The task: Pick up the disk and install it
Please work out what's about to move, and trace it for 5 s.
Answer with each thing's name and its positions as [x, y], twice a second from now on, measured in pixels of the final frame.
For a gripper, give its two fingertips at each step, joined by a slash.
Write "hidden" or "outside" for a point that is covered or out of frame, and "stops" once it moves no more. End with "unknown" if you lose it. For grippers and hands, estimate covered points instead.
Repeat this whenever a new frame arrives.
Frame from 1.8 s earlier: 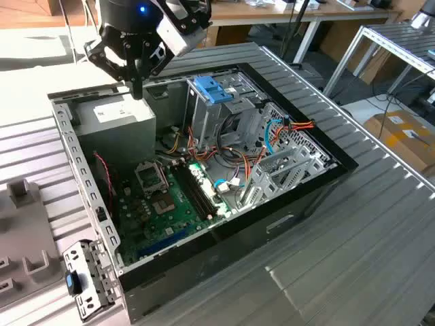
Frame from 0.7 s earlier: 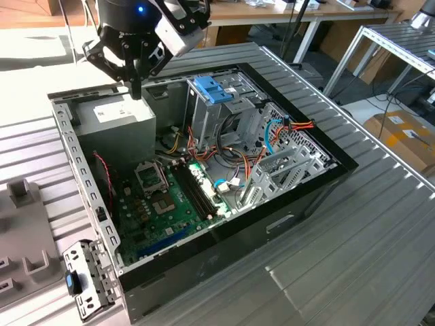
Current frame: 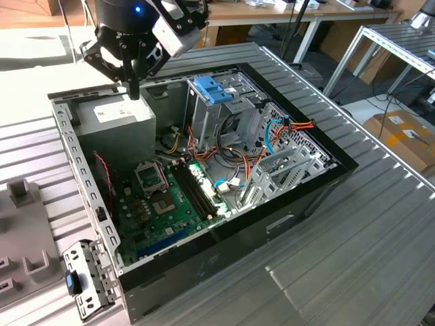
gripper: [135, 98]/[135, 98] [133, 99]/[133, 99] [131, 99]/[130, 99] [129, 100]/[129, 100] [127, 100]/[127, 100] [125, 101]/[125, 101] [123, 101]/[123, 101] [120, 102]/[120, 102] [117, 102]/[117, 102] [112, 103]/[112, 104] [108, 104]/[107, 105]

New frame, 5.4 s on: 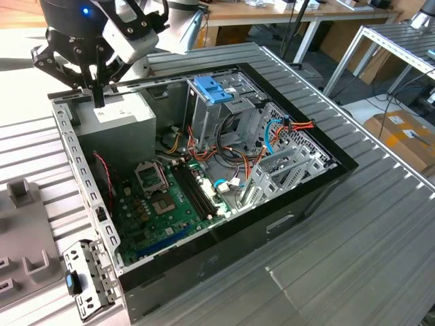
gripper: [103, 105]/[103, 106] [97, 107]/[97, 107] [91, 108]/[91, 108] [86, 109]/[85, 109] [80, 111]/[79, 111] [70, 113]/[70, 113] [62, 115]/[62, 115] [56, 116]/[55, 116] [48, 118]/[48, 118] [42, 119]/[41, 119] [36, 121]/[35, 121]

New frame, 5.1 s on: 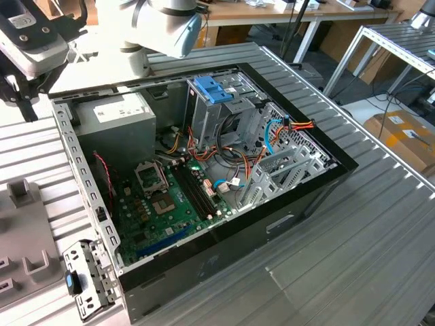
gripper: [34, 121]/[34, 121] [25, 123]/[24, 123] [18, 125]/[18, 125] [9, 127]/[9, 127] [2, 128]/[2, 128] outside outside outside outside outside outside

